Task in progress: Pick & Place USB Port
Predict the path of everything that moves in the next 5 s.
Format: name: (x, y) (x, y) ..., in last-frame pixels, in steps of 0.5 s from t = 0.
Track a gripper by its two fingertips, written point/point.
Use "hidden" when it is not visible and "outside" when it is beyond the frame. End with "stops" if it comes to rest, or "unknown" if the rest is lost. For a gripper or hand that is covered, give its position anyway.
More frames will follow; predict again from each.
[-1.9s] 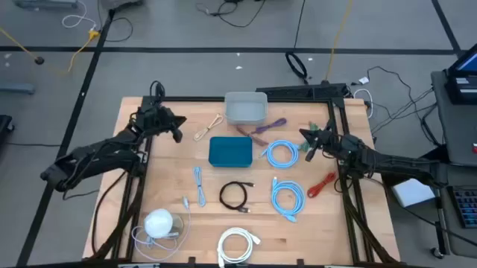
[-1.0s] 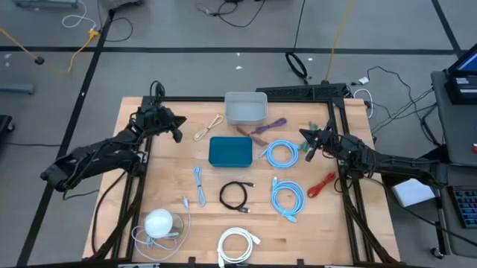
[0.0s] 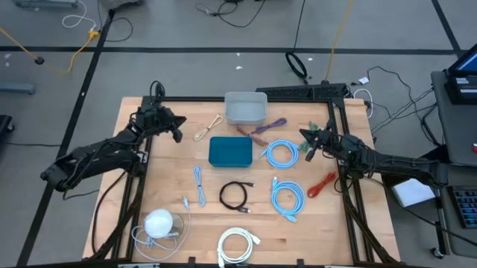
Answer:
robot's left gripper: (186, 118)/(187, 119) (187, 113)/(188, 114) (187, 108)/(188, 109) (191, 110)/(192, 111) (201, 120)/(202, 122) (206, 130)/(206, 132) (205, 121)/(205, 123) (206, 125)/(206, 127) (206, 129)/(206, 131) stops
robot's right gripper: (299, 132)/(299, 132) (299, 132)/(299, 132) (299, 132)/(299, 132) (300, 130)/(300, 130) (302, 126)/(302, 126) (303, 125)/(303, 125) (303, 125)/(303, 125) (298, 134)/(298, 134) (294, 140)/(298, 132) (322, 175)/(323, 169) (324, 188)/(324, 182)

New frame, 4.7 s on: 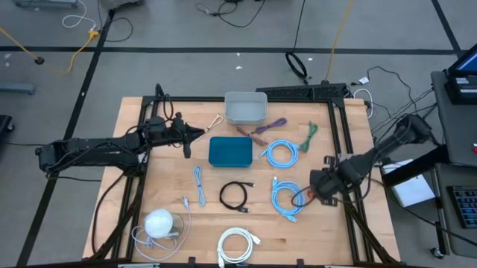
red bundled cable: (321, 185) (321, 185) (320, 185) (315, 183) (307, 179) (277, 163) (249, 142) (232, 153) (230, 150) (230, 154) (229, 157)
robot's right gripper: (324, 185)/(325, 180) (329, 187)/(328, 181) (323, 185)/(323, 179) (313, 183)/(314, 178) (312, 177)/(312, 176) (279, 160)/(279, 160) (248, 142)/(248, 142) (240, 151)/(240, 151) (235, 150)/(235, 150) (233, 153)/(234, 151) (232, 153)/(233, 148)

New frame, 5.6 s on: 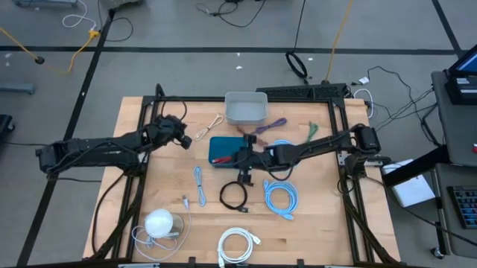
cream bundled cable: (209, 127) (209, 127) (209, 127) (209, 127) (209, 127) (208, 127) (206, 125) (203, 123) (220, 136) (233, 147) (233, 148)
robot's left gripper: (186, 124)/(188, 126) (193, 123)/(198, 131) (203, 117)/(207, 124) (193, 123)/(198, 131) (201, 125)/(205, 134) (204, 127)/(207, 133) (200, 127)/(200, 127) (196, 123)/(196, 123) (211, 148)/(211, 148) (225, 146)/(225, 146) (225, 146)/(225, 146)
robot's right gripper: (233, 157)/(234, 154) (237, 159)/(238, 156) (251, 161)/(252, 157) (273, 155)/(275, 151) (272, 154)/(274, 151) (272, 154)/(274, 151) (273, 155)/(275, 152) (273, 156)/(275, 152) (274, 151)/(276, 148) (271, 152)/(273, 149) (271, 154)/(273, 151)

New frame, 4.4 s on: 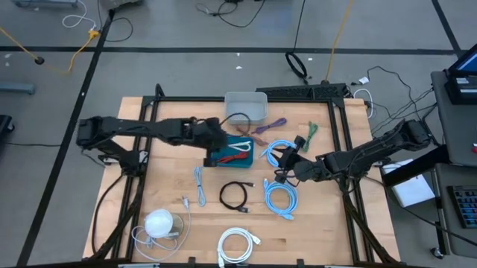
robot's left gripper: (225, 145)/(225, 145) (226, 146)/(226, 146) (224, 148)/(224, 148) (226, 142)/(226, 147) (223, 132)/(225, 142) (212, 155)/(212, 164) (213, 188)/(214, 195) (214, 192)/(218, 197) (220, 188)/(224, 194) (225, 188)/(228, 194) (226, 187)/(229, 193)
robot's right gripper: (271, 152)/(273, 149) (271, 154)/(273, 151) (271, 154)/(273, 151) (271, 154)/(273, 151) (279, 149)/(280, 146) (281, 156)/(282, 153) (274, 157)/(276, 154) (274, 158)/(275, 155) (273, 162)/(274, 159) stops

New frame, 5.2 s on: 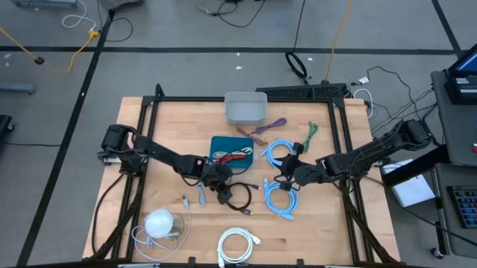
black coiled cable: (239, 197) (238, 208) (227, 162) (227, 155) (233, 157) (239, 159) (242, 161) stops
robot's left gripper: (228, 190)/(232, 196) (231, 197)/(232, 197) (229, 138)/(229, 139) (221, 132)/(221, 133) (229, 138)/(229, 138) (230, 140)/(230, 140) (228, 139)/(228, 139) (233, 142)/(233, 143) (236, 142)/(236, 144) (224, 143)/(224, 144) (208, 141)/(208, 146)
robot's right gripper: (273, 162)/(274, 159) (273, 162)/(274, 159) (272, 162)/(274, 159) (269, 152)/(271, 149) (252, 147)/(254, 141) (241, 156)/(243, 147) (241, 160)/(243, 151) (240, 158)/(242, 149) (242, 153)/(242, 152) (243, 158)/(243, 156) (255, 166)/(255, 165)

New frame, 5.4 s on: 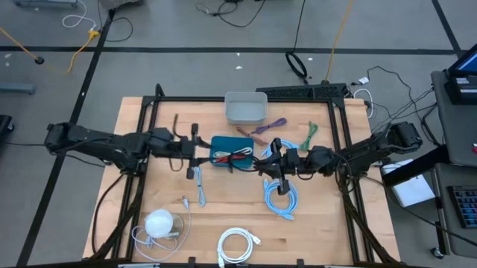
black coiled cable: (243, 162) (242, 161) (240, 157) (240, 139) (247, 111) (250, 100) (247, 98) (248, 104) stops
robot's left gripper: (220, 149)/(219, 158) (230, 149)/(228, 158) (237, 153)/(237, 155) (232, 120)/(232, 121) (241, 110)/(241, 111) (241, 92)/(241, 92) (239, 93)/(239, 94) (243, 100)/(243, 101) stops
robot's right gripper: (254, 165)/(254, 164) (252, 164)/(251, 163) (251, 165)/(251, 161) (254, 174)/(253, 162) (255, 179)/(254, 168) (256, 187)/(255, 175) stops

